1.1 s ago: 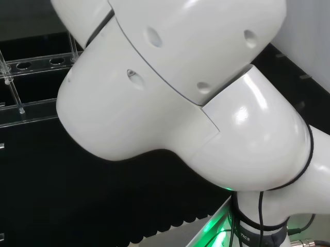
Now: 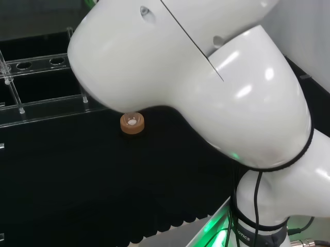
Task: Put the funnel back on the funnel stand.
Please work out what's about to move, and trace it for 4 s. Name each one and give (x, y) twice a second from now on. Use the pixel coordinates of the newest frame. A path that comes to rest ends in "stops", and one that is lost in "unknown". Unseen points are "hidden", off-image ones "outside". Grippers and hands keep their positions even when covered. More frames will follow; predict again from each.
robot's hand: (112, 23) (107, 19) (101, 21) (97, 26) (95, 30) (95, 37) (92, 43) (83, 40) (90, 23)

